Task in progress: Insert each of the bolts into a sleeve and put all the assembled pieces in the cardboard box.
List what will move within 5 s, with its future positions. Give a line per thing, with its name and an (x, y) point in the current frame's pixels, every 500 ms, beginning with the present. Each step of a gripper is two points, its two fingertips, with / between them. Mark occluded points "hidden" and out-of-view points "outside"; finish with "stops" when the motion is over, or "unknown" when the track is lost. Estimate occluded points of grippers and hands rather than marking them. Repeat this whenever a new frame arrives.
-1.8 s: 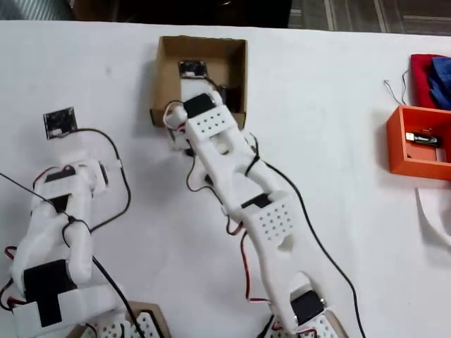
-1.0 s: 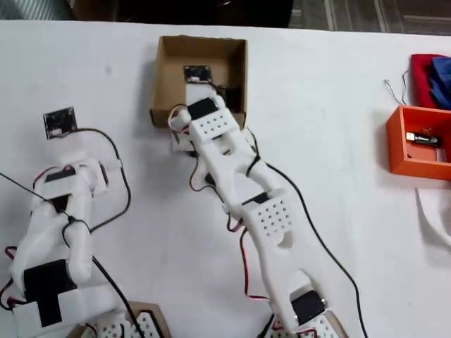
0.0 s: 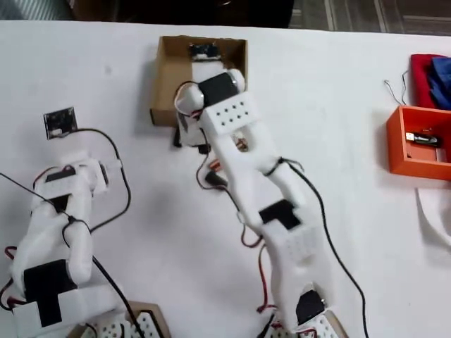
black sleeve: (204, 146) hidden hidden (260, 222) (261, 222) (261, 223) (261, 223) (261, 223) hidden hidden hidden
left gripper: (93, 189)/(83, 190) (93, 189)/(83, 190) (93, 189)/(83, 190) (93, 189)/(83, 190) (93, 189)/(83, 190) (93, 189)/(83, 190) (94, 189)/(84, 190) (94, 189)/(84, 190) (119, 172)/(105, 170) (156, 166)/(141, 161) (194, 164)/(180, 155)
right gripper: (199, 147)/(211, 146) (228, 183)/(239, 180) (256, 219)/(268, 215) (255, 224)/(267, 219) (256, 224)/(267, 220) (256, 225)/(267, 220) (256, 225)/(267, 220) (256, 224)/(267, 220) (303, 145)/(316, 142) (343, 111)/(357, 111) (378, 94)/(392, 95)

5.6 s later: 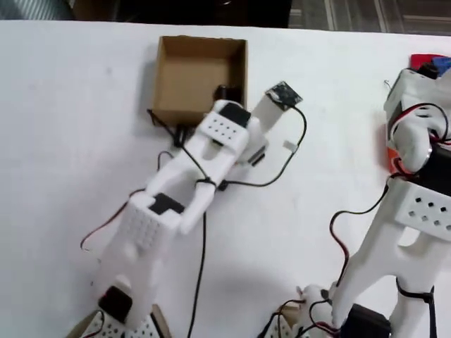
black sleeve: (428, 71) (431, 72) (433, 72) (433, 72) (415, 70) (403, 69) (401, 68) (401, 68) (398, 68) (381, 66) (347, 77)
copper bolt: hidden hidden hidden hidden (138, 180) (132, 195) (125, 210) (125, 209) (124, 202) (119, 170) hidden
black sleeve: (216, 181) (215, 183) (213, 186) (211, 188) stops
left gripper: (240, 161)/(226, 149) (237, 162)/(229, 153) (236, 156)/(231, 150) (237, 141)/(232, 135) (174, 164)/(167, 160) (137, 191)/(130, 188) (131, 205)/(124, 202) (131, 204)/(124, 201) (130, 197)/(122, 194) (126, 163)/(118, 160) (125, 138)/(117, 135)
right gripper: (420, 73)/(435, 77) (424, 73)/(438, 78) (426, 73)/(440, 78) (426, 73)/(440, 78) (407, 72)/(422, 77) (395, 70)/(410, 75) (393, 70)/(408, 75) (393, 70)/(408, 75) (390, 69)/(405, 74) (373, 69)/(388, 72) (338, 79)/(354, 82)

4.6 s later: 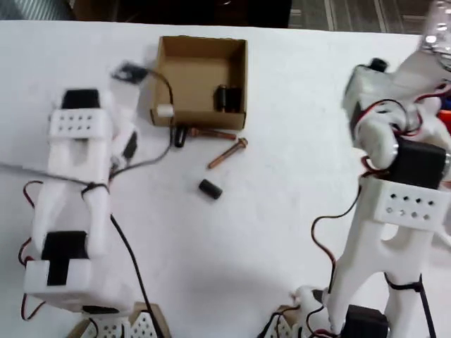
black sleeve: (378, 66) (339, 80) (249, 108) (224, 111) (225, 114) stops
copper bolt: (118, 163) hidden (90, 128) (97, 124) (144, 99) (184, 81) (202, 74) (207, 77) (208, 75) (211, 79) (214, 83)
left gripper: (125, 156)/(117, 154) (125, 134)/(117, 131) (92, 125)/(81, 127) (94, 113)/(80, 118) (141, 85)/(126, 91) (183, 65)/(169, 68) (202, 58)/(187, 60) (207, 63)/(192, 65) (208, 61)/(193, 63) (211, 65)/(197, 65) (214, 68)/(200, 68)
right gripper: (370, 68)/(385, 72) (330, 82)/(347, 84) (242, 111)/(258, 106) (216, 115)/(233, 110) (217, 117)/(234, 112) stops

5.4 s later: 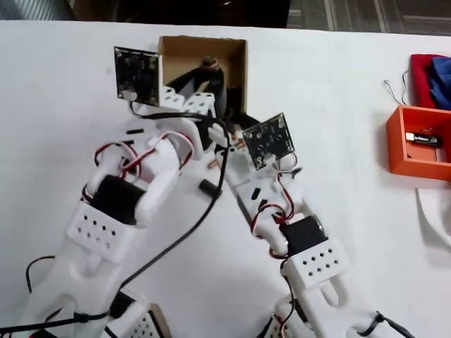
black sleeve: (225, 117) (225, 117) (225, 116) (227, 115) (232, 112) (245, 90) hidden hidden hidden hidden hidden
copper bolt: (216, 86) (219, 92) (221, 100) (225, 105) (232, 106) (245, 87) hidden hidden (202, 75) (203, 83) (205, 92)
left gripper: (217, 70)/(203, 70) (222, 83)/(207, 82) (227, 98)/(212, 95) (213, 107)/(197, 102) (172, 107)/(151, 99) (129, 149)/(108, 143) (110, 196)/(93, 197) (111, 201)/(95, 202) stops
right gripper: (218, 120)/(234, 115) (218, 120)/(234, 115) (217, 120)/(233, 115) (219, 119)/(235, 114) (225, 116)/(241, 112) (237, 94)/(253, 91) (231, 72)/(246, 72) (217, 76)/(230, 77) (203, 79)/(216, 78) (198, 88)/(210, 86) (199, 96)/(211, 94)

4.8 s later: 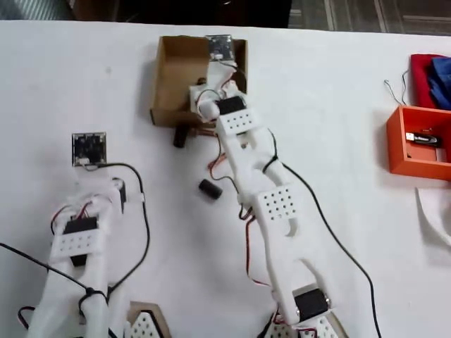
left gripper: (112, 202)/(97, 203) (112, 202)/(97, 203) (112, 202)/(97, 203) (112, 202)/(97, 203) (112, 202)/(97, 203) (112, 202)/(97, 203) (112, 202)/(97, 203) (111, 202)/(95, 203) (105, 202)/(90, 204) (100, 203)/(84, 206) (100, 202)/(85, 205)
right gripper: (199, 96)/(211, 94) (200, 96)/(212, 94) (201, 96)/(215, 94) (200, 96)/(217, 94) (203, 88)/(220, 87) (204, 80)/(221, 79) (207, 82)/(224, 80) (197, 105)/(215, 103) (174, 133)/(192, 132) (174, 139)/(192, 138) (175, 138)/(191, 137)

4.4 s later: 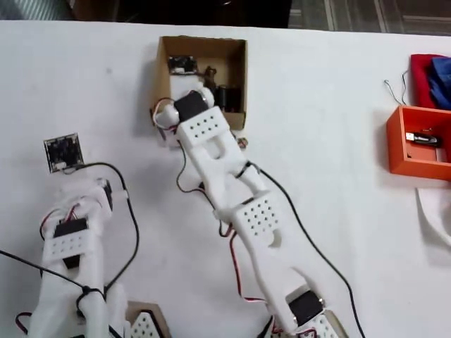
right gripper: (174, 139)/(192, 138) (174, 138)/(191, 138) (175, 138)/(189, 138) (177, 131)/(189, 130) (195, 129)/(208, 127) (240, 156)/(252, 152) (244, 176)/(256, 172) (249, 196)/(260, 192) (254, 217)/(265, 212) stops

